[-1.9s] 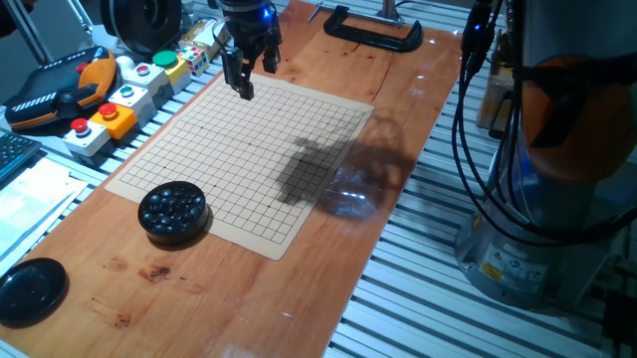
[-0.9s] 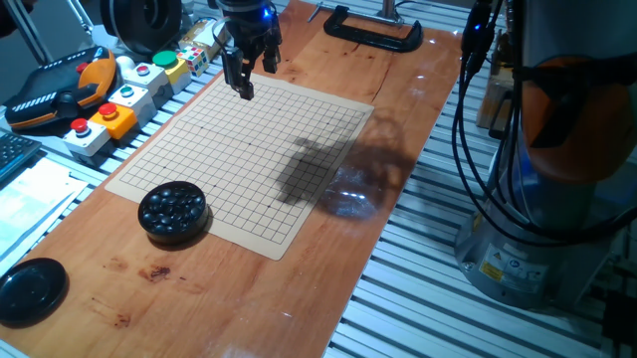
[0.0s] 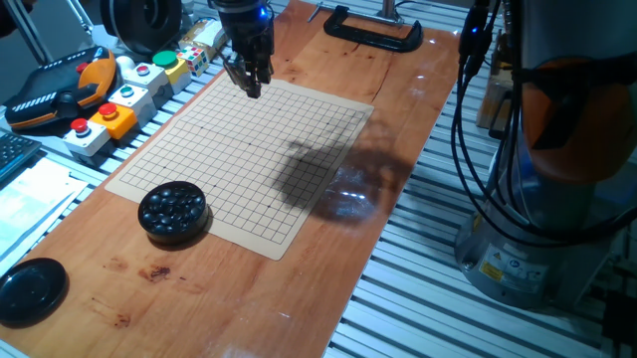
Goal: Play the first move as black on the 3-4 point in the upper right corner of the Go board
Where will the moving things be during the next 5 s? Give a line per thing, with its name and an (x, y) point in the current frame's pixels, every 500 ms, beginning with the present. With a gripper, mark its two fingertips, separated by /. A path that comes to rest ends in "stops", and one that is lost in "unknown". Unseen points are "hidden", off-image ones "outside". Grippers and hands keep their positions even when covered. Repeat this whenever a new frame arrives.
gripper: (256, 95)/(263, 86) (260, 90)/(260, 90) (255, 97)/(255, 97) (244, 110)/(244, 110) (238, 120)/(238, 120) (235, 126)/(235, 126) (233, 133)/(233, 133) (230, 140)/(230, 140) (229, 147)/(229, 147) stops

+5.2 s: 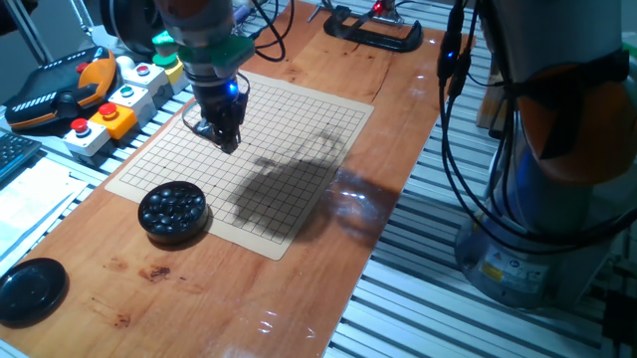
gripper: (229, 149)/(229, 149) (225, 152)/(225, 152) (214, 157)/(214, 157) (207, 162)/(207, 162) (205, 165)/(205, 165) (201, 172)/(201, 172) (197, 182)/(197, 182) (194, 194)/(194, 194) (193, 199)/(193, 199) stops

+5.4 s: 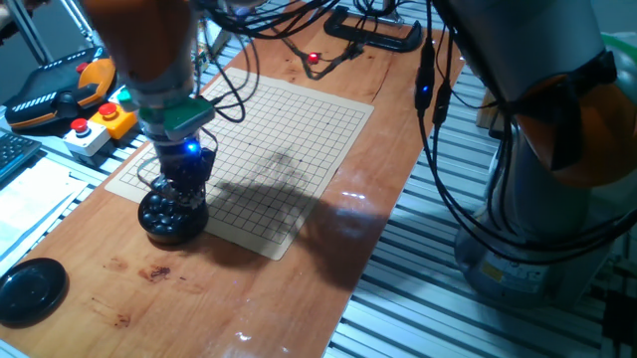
gripper: (193, 202)/(193, 202) (193, 202)/(193, 202) (189, 205)/(189, 205) (186, 207)/(186, 207) (185, 208)/(185, 208) (184, 209)/(184, 209) (183, 210)/(183, 210) (178, 212)/(187, 208) stops

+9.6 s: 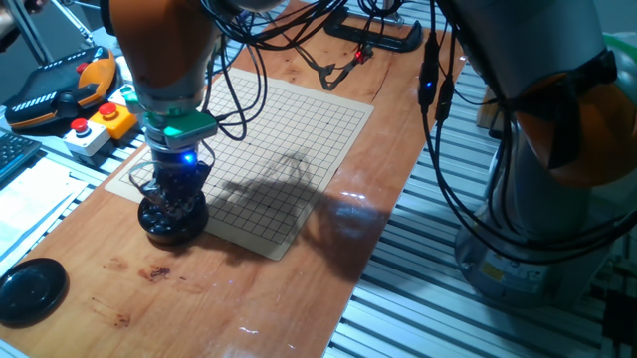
gripper: (178, 212)/(178, 212) (174, 214)/(181, 210) (173, 214)/(181, 211) (172, 216)/(180, 213) (172, 216)/(179, 213) (175, 203)/(182, 200) stops

